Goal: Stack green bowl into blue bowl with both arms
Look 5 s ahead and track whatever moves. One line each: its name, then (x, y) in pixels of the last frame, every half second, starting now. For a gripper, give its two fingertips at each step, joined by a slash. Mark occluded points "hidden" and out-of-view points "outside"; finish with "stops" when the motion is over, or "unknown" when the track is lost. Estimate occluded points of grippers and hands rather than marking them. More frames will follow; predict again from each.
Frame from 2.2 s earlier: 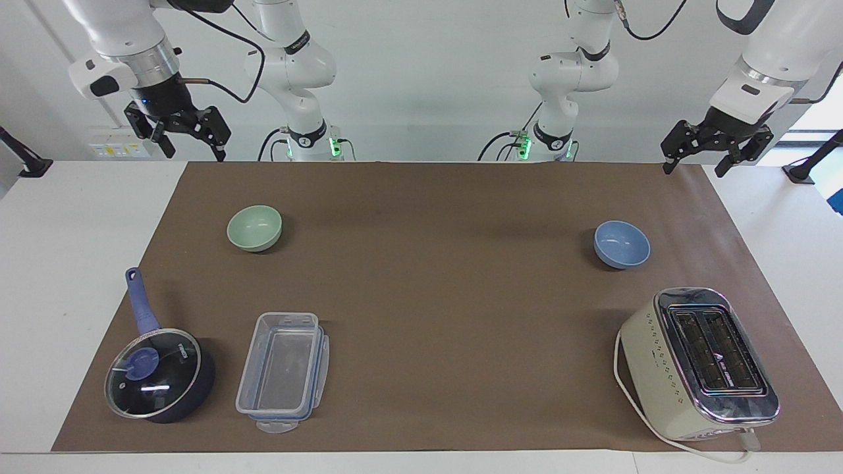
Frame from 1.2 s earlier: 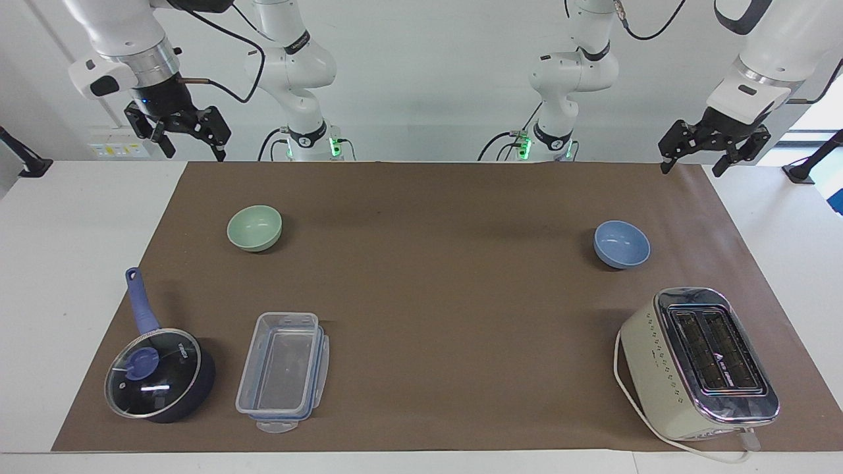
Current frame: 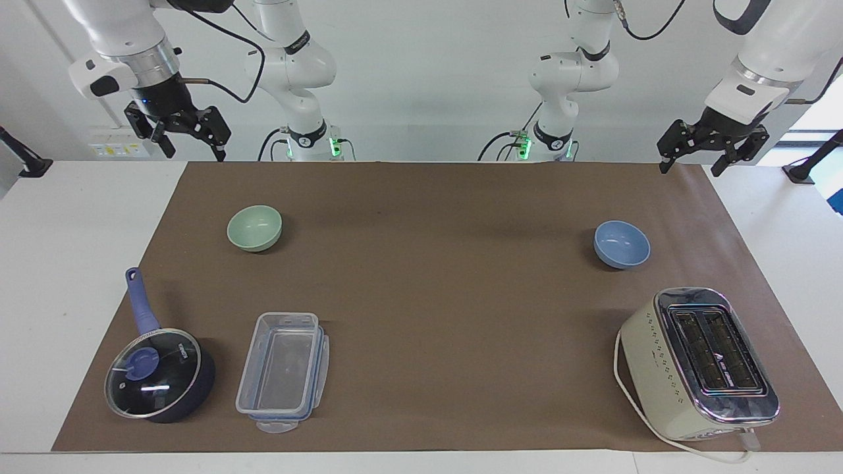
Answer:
robot's left gripper: (667, 170)/(714, 173) (666, 170)/(714, 173) (663, 170)/(711, 173) (661, 170)/(709, 173) (663, 170)/(712, 173) (665, 170)/(713, 173) (666, 170)/(714, 173) (666, 170)/(714, 173) (676, 170)/(723, 173) (684, 193)/(727, 198) (666, 211)/(705, 217)

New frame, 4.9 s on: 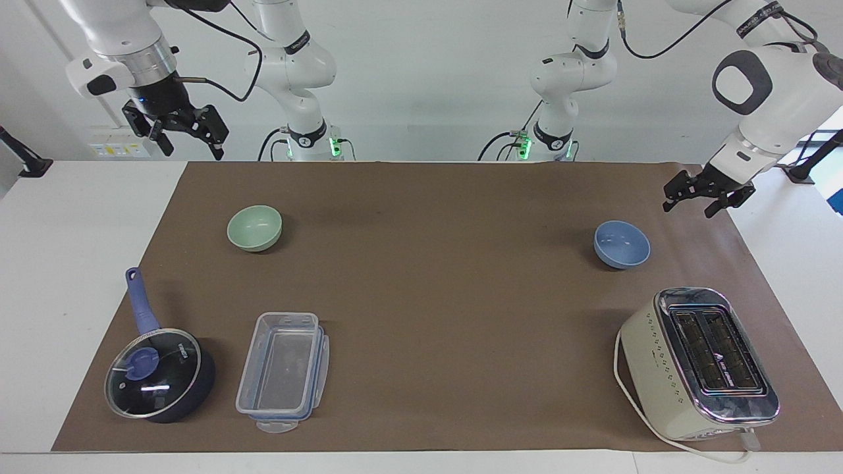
blue bowl: (622, 245) (622, 245) (622, 245) (622, 245) (622, 245) (622, 245) (624, 239) (586, 229) (527, 228) (443, 227) (437, 230)
robot's left gripper: (670, 208)/(710, 213) (659, 216)/(694, 222) (647, 231)/(680, 236) (635, 240)/(665, 244) (631, 248)/(655, 251) (638, 250)/(645, 251) (647, 244)/(648, 244) (605, 235)/(607, 236) (514, 228)/(515, 228) (460, 228)/(462, 228) (459, 232)/(460, 232)

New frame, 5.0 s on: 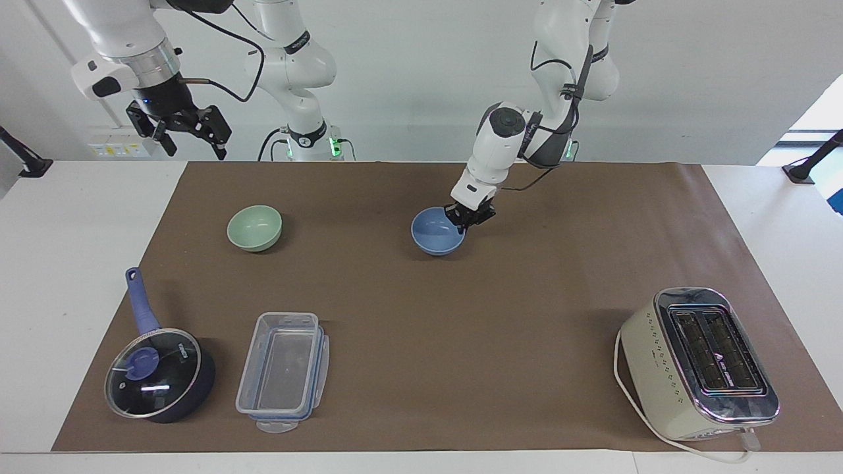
green bowl: (254, 228) (254, 228) (254, 228) (254, 228) (254, 228) (254, 228) (255, 228) (257, 227) (254, 211) (287, 197) (344, 190)
robot's left gripper: (459, 233)/(460, 233) (456, 233)/(463, 233) (453, 220)/(485, 222) (519, 213)/(558, 218) (612, 194)/(659, 198) (641, 186)/(688, 190) (643, 188)/(691, 192) (638, 182)/(686, 187) stops
robot's right gripper: (175, 152)/(221, 156) (178, 163)/(224, 166) (197, 188)/(240, 189) (207, 215)/(246, 212) (213, 229)/(249, 225) (218, 234)/(252, 229) (229, 236)/(240, 234) (233, 233)/(235, 233) (228, 219)/(229, 219) (258, 206)/(260, 205) (315, 198)/(317, 197)

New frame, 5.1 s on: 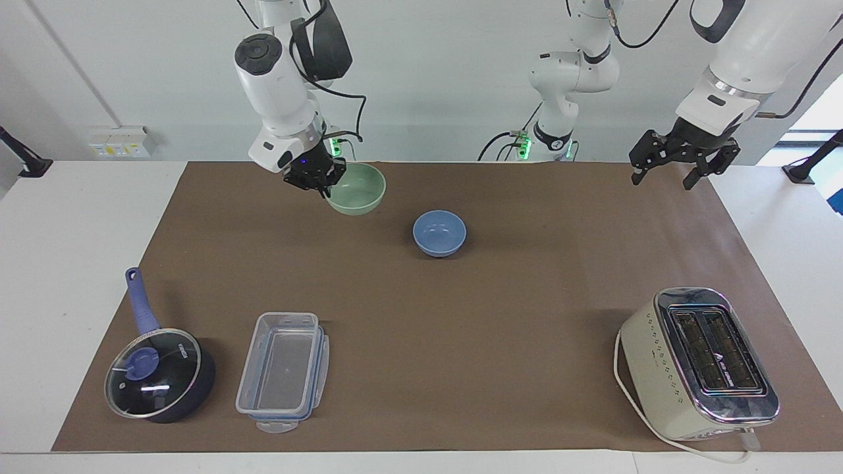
green bowl: (356, 188) (403, 181) (428, 200) (439, 211) (444, 215) (444, 219) (443, 221) (442, 223) stops
robot's right gripper: (324, 195)/(326, 195) (375, 186)/(377, 185) (403, 211)/(405, 210) (413, 217)/(415, 217) (419, 226)/(420, 226) (419, 228)/(420, 227) (417, 228)/(419, 227) (417, 229)/(419, 229) (415, 230)/(420, 229) (411, 231)/(421, 229) (387, 236)/(422, 229)

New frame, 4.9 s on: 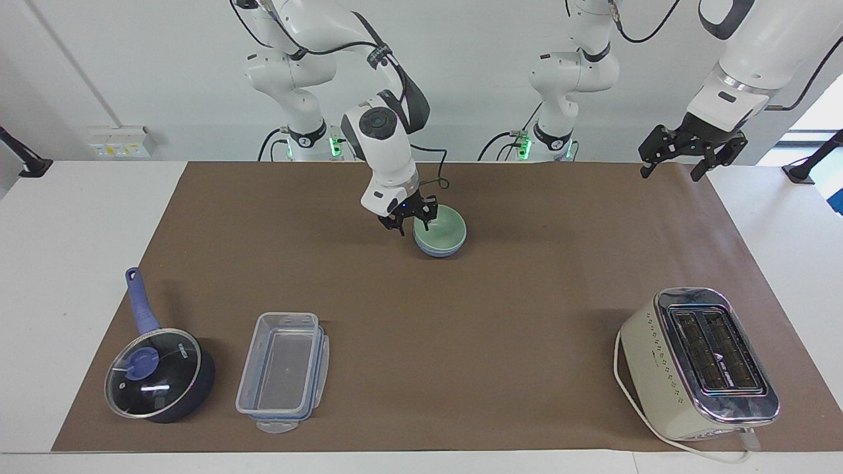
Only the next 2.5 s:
robot's right gripper: (395, 235)/(425, 229) (348, 232)/(386, 228) (323, 211)/(365, 211) (301, 176)/(347, 178) (231, 166)/(277, 170) (188, 148)/(234, 153)

